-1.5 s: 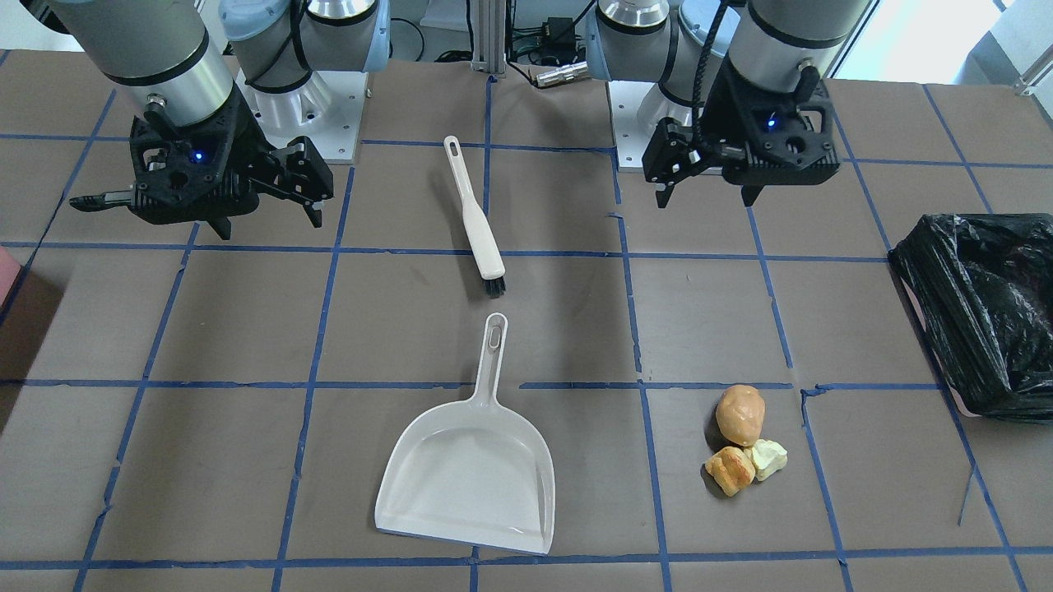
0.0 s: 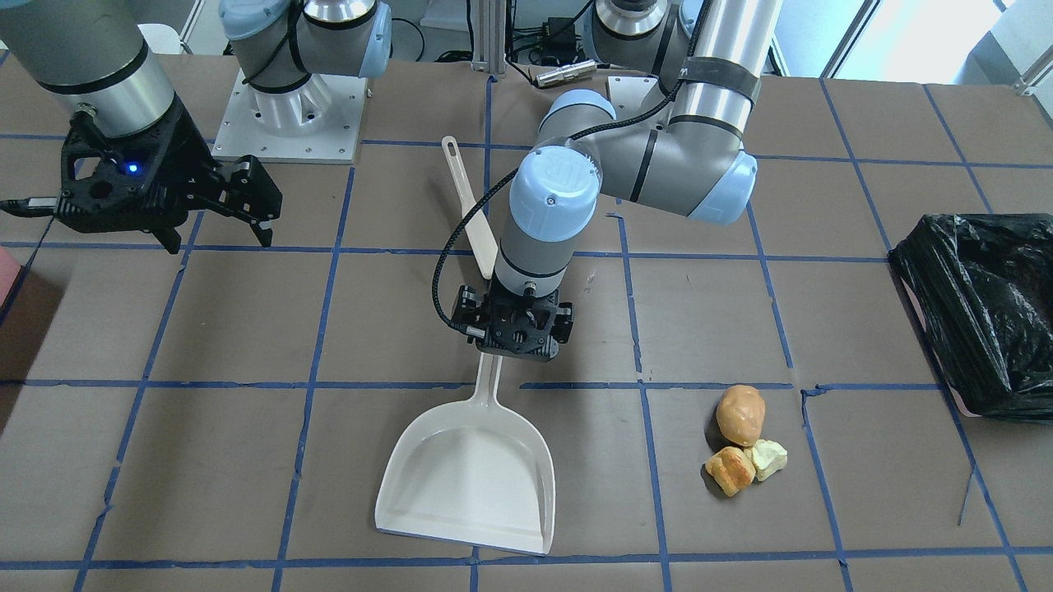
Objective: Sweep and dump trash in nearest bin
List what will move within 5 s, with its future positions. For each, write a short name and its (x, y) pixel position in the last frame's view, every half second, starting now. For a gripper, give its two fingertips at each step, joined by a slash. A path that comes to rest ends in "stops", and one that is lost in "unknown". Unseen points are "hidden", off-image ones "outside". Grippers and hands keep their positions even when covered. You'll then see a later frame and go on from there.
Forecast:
white dustpan: (469, 462) (464, 462) (460, 462) (472, 467) (523, 459) (618, 432) (713, 405) (787, 392) (851, 385) (875, 387) (856, 399)
robot's left gripper: (535, 346)/(474, 337) (523, 348)/(468, 337) (504, 343)/(465, 334) (494, 342)/(473, 337) (550, 337)/(527, 332) (676, 298)/(652, 290) (794, 286)/(771, 273) (910, 269)/(890, 253) (983, 284)/(964, 267) (990, 323)/(973, 305) (975, 351)/(960, 332)
robot's right gripper: (267, 242)/(181, 248) (260, 243)/(175, 249) (266, 239)/(182, 245) (268, 238)/(183, 244) (298, 227)/(215, 236) (408, 201)/(333, 217) (446, 182)/(383, 200) (464, 176)/(405, 190) (480, 167)/(425, 181) (473, 170)/(422, 184) (474, 174)/(424, 188)

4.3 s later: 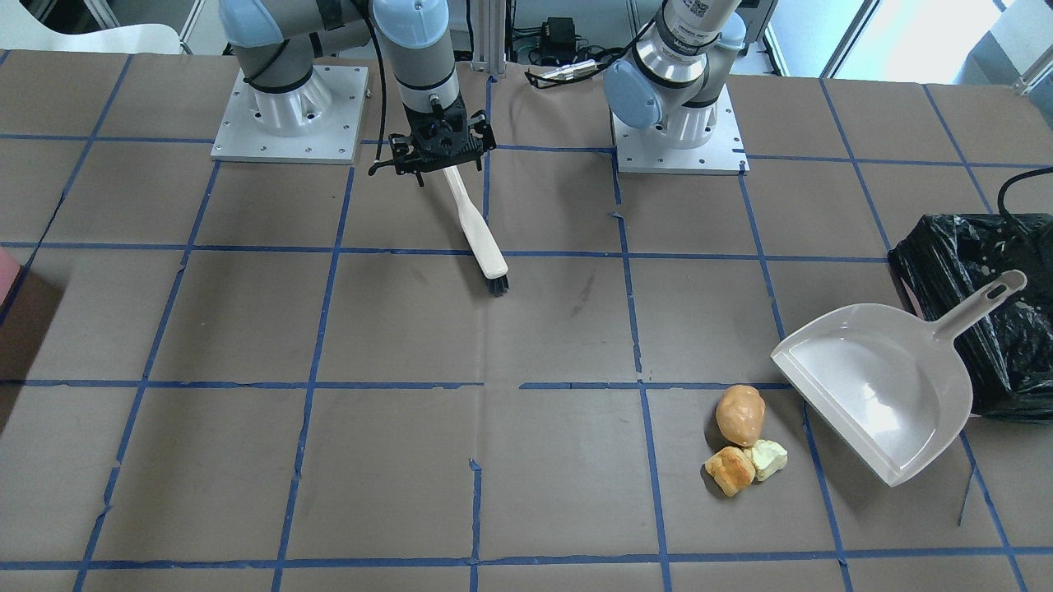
white dustpan: (884, 381) (865, 393) (846, 405) (828, 417) (822, 418) (817, 418) stops
white brush with black bristles: (477, 222) (477, 222) (477, 222) (477, 222) (481, 226) (486, 231) (490, 235) (535, 298) (583, 364) (629, 407) (667, 420)
robot's left gripper: (994, 304)/(976, 287) (985, 340)/(969, 321) (965, 360)/(951, 341) (953, 372)/(940, 352) (947, 377)/(934, 357) (932, 378)/(920, 358) stops
robot's right gripper: (476, 170)/(424, 184) (471, 172)/(421, 186) (477, 171)/(428, 186) (481, 166)/(433, 181) (479, 168)/(433, 181) (465, 177)/(451, 181) (474, 185)/(460, 189) (519, 236)/(503, 241) (565, 289)/(548, 292) (612, 327)/(594, 330) (660, 338)/(642, 341)

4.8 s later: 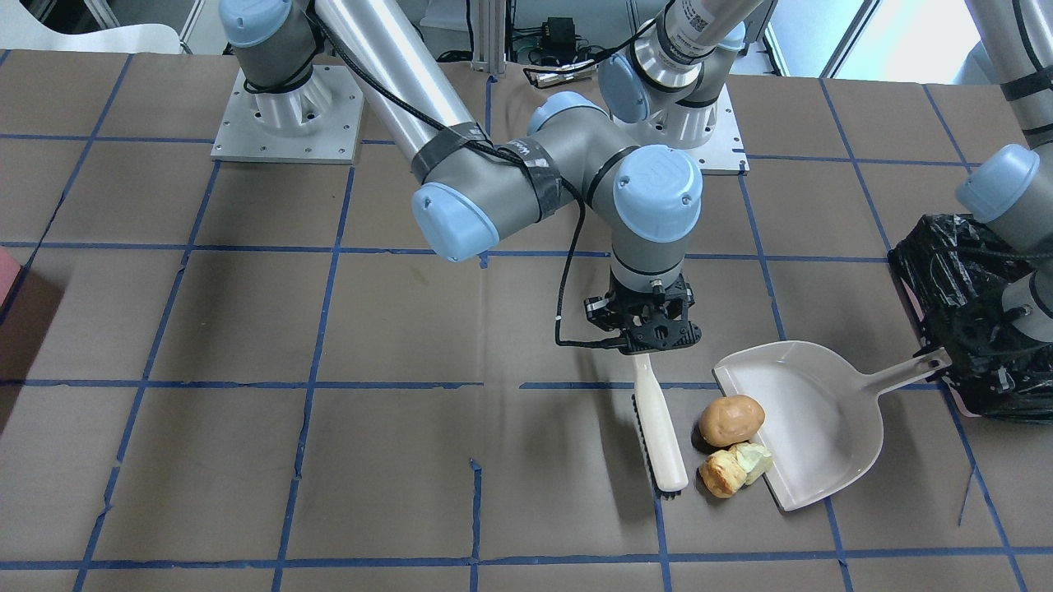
white dustpan: (811, 418) (811, 418) (811, 418) (811, 418) (811, 418) (812, 420) (814, 423) (816, 427) (843, 429) (911, 394) (986, 349)
white brush with black bristles: (656, 419) (683, 422) (711, 417) (739, 395) (767, 374) (753, 373) (712, 385) (671, 398) (613, 351) (562, 317) (518, 294)
brown oval potato: (732, 419) (734, 419) (742, 417) (762, 409) (782, 401) (791, 400) (794, 404) (796, 407) (822, 409) (892, 375) (971, 329)
golden bread piece: (721, 474) (725, 472) (734, 468) (755, 461) (775, 455) (786, 454) (792, 458) (797, 462) (833, 465) (927, 437) (1025, 403)
pale yellow food chunk: (752, 462) (752, 462) (760, 460) (784, 456) (808, 451) (821, 451) (825, 454) (830, 457) (864, 457) (956, 428) (1051, 393)
robot's left gripper: (926, 377)/(915, 357) (926, 377)/(915, 357) (926, 377)/(914, 357) (927, 377)/(915, 357) (926, 377)/(914, 358) (922, 378)/(910, 358) (919, 379)/(906, 359) (917, 376)/(903, 357) (930, 367)/(914, 349) (985, 327)/(965, 310) (1044, 272)/(1020, 259)
robot's right gripper: (641, 332)/(623, 335) (678, 346)/(661, 348) (691, 338)/(674, 340) (726, 318)/(709, 320) (757, 295)/(740, 297) (765, 285)/(747, 287) (732, 307)/(713, 308) (671, 316)/(653, 316) (615, 275)/(598, 275) (563, 238)/(546, 238) (515, 226)/(498, 227)

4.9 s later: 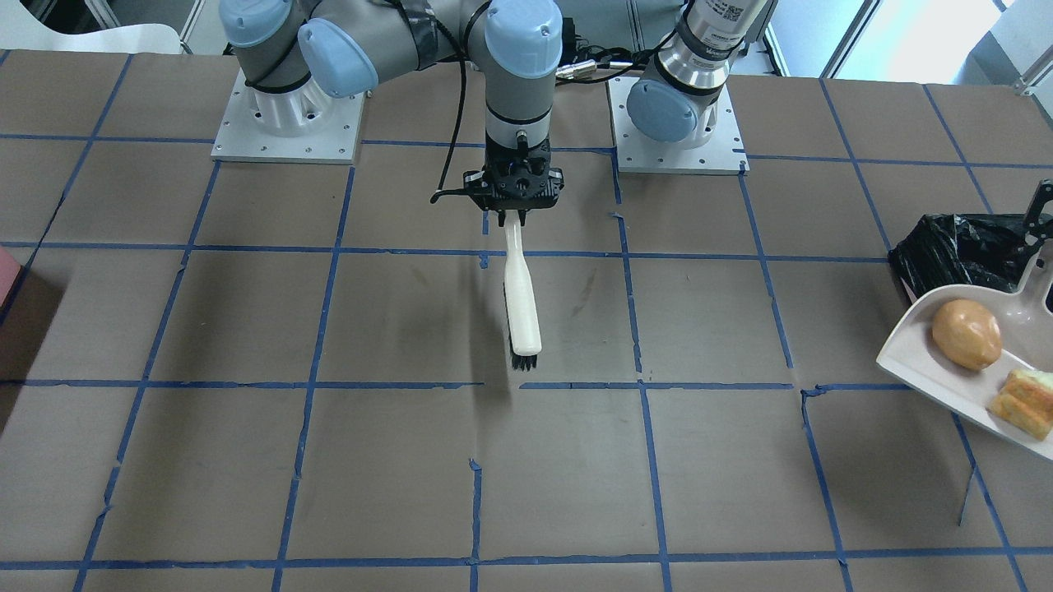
white dustpan: (982, 354) (1019, 309) (1051, 267) (1051, 256) (1051, 245) (1051, 233) (1051, 225) (1051, 220) (1051, 217) (1051, 215) (1051, 241)
white brush with black bristles: (520, 293) (499, 306) (480, 316) (481, 304) (482, 293) (488, 281) (490, 278) (487, 280) stops
brown oval potato: (966, 334) (1011, 287) (1051, 243) (1042, 233) (1032, 223) (1013, 235) hidden hidden hidden hidden hidden
pale yellow food chunk: (1051, 393) hidden hidden hidden hidden hidden hidden (1028, 331) (1028, 331) (1027, 332) hidden
robot's left gripper: (1039, 278)/(1015, 265) outside outside outside outside outside outside outside outside outside outside
robot's right gripper: (519, 224)/(503, 224) (491, 244)/(475, 244) (487, 251)/(472, 251) (493, 248)/(477, 248) (488, 233)/(472, 233) (491, 217)/(476, 218) (494, 213)/(479, 214) (491, 216)/(475, 217) (489, 217)/(474, 218) (490, 217)/(473, 217) (502, 217)/(460, 219)

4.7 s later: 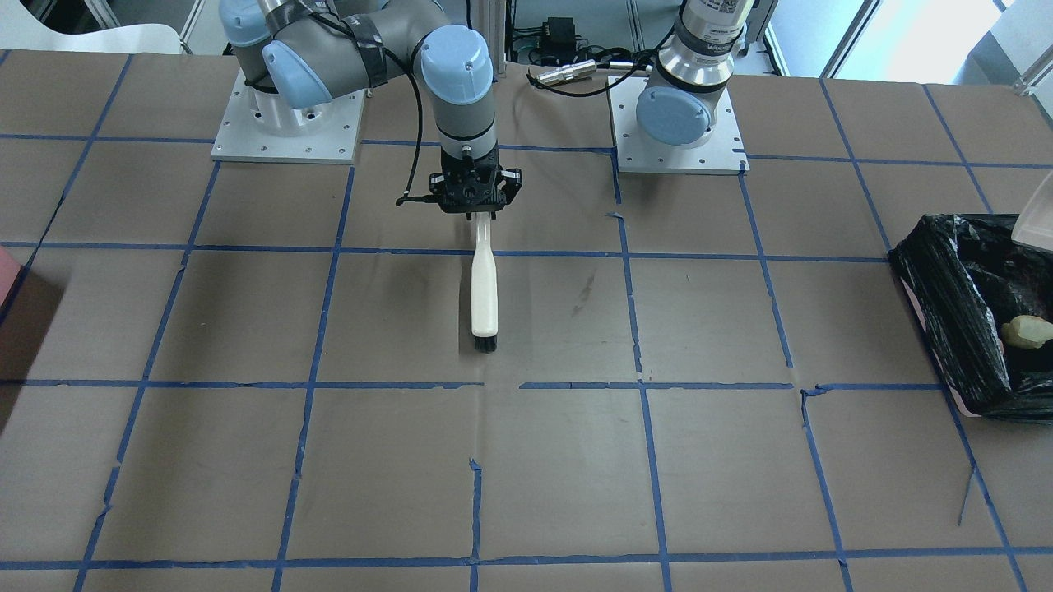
white dustpan: (1051, 214) (1050, 255) (1048, 296) (994, 341) (895, 389) (797, 435) (715, 452) (634, 469) (565, 480) (526, 480) (486, 480)
robot's left gripper: outside outside outside outside (1001, 275)/(971, 264) (861, 305)/(834, 293) (750, 314)/(727, 305) (668, 322)/(645, 315) (593, 342)/(570, 336) (535, 346)/(513, 341) (516, 354)/(494, 348)
robot's right gripper: (492, 217)/(470, 218) (508, 219)/(454, 221) (490, 245)/(430, 244) (452, 285)/(385, 277) (408, 284)/(331, 268) (388, 290)/(310, 277) (345, 295)/(265, 288) stops

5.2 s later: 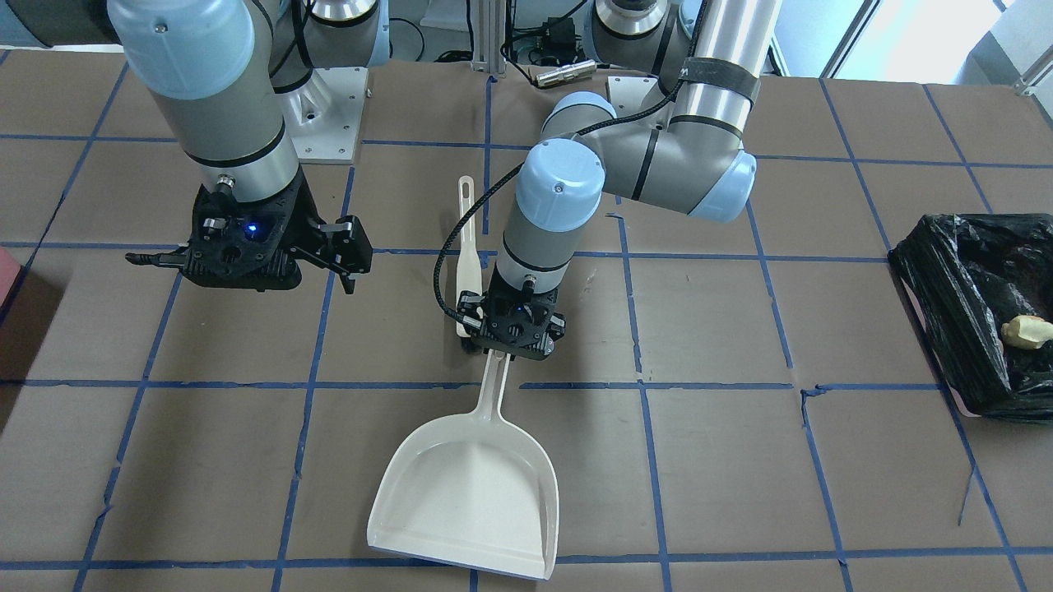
white dustpan: (469, 480) (461, 474) (453, 468) stops
robot's left gripper: (509, 353)/(488, 348) (502, 350)/(480, 345) (492, 347)/(470, 342) (486, 339)/(464, 335) (511, 341)/(451, 328) (601, 331)/(535, 324) (714, 245)/(643, 240) (790, 175)/(707, 173) (769, 190)/(692, 190) (761, 201)/(684, 199) (776, 242)/(696, 237)
robot's right gripper: (347, 289)/(266, 286) (347, 289)/(267, 286) (347, 289)/(267, 286) (344, 290)/(263, 287) (304, 299)/(224, 295) (300, 294)/(220, 291) (358, 266)/(279, 267) (376, 265)/(298, 266) (354, 269)/(274, 269) (322, 277)/(237, 275) (319, 278)/(234, 276)

